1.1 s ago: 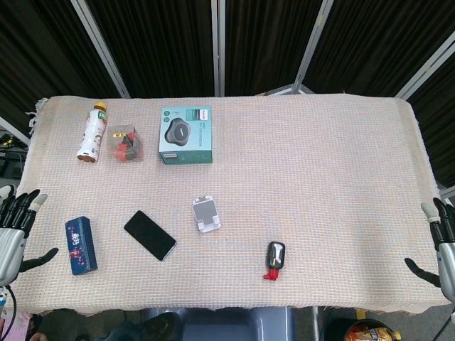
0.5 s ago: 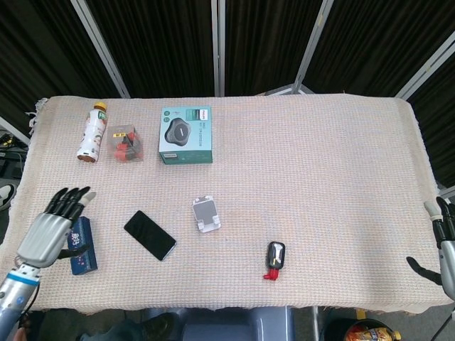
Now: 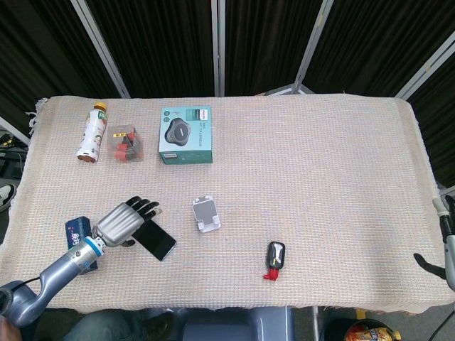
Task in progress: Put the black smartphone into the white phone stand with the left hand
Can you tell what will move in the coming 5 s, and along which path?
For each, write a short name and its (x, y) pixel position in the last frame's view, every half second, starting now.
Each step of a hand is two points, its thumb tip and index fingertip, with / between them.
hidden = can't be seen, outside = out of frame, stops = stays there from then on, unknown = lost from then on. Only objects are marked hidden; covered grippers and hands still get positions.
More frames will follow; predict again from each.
black smartphone: (150, 235) (150, 235) (149, 232) (152, 219) (171, 196) (189, 197) (197, 198) (200, 200) (200, 200) (204, 202) (208, 203)
left robot hand: (134, 242)/(161, 211) (139, 248)/(166, 222) (141, 247)/(165, 224) (145, 235)/(169, 215) (171, 215)/(196, 206) (185, 216)/(212, 209) (190, 215)/(219, 211) (192, 215)/(220, 211) (192, 215)/(220, 209) (194, 215)/(224, 210) (193, 208)/(242, 215)
right robot hand: (414, 254)/(434, 200) (416, 253)/(436, 199) (415, 253)/(436, 199) (416, 253)/(437, 199) (420, 253)/(443, 198) (424, 253)/(449, 198) (427, 253)/(453, 199) (429, 252)/(454, 199) stops

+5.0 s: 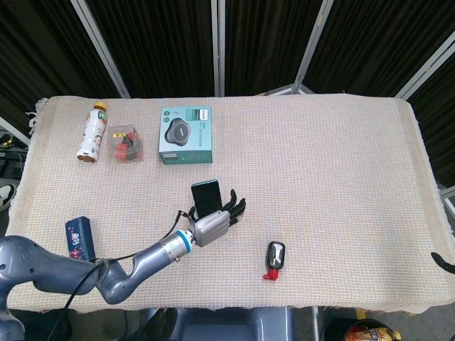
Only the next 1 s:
left robot hand: (193, 208)/(242, 215) (190, 205)/(243, 206) (151, 180)/(181, 156)

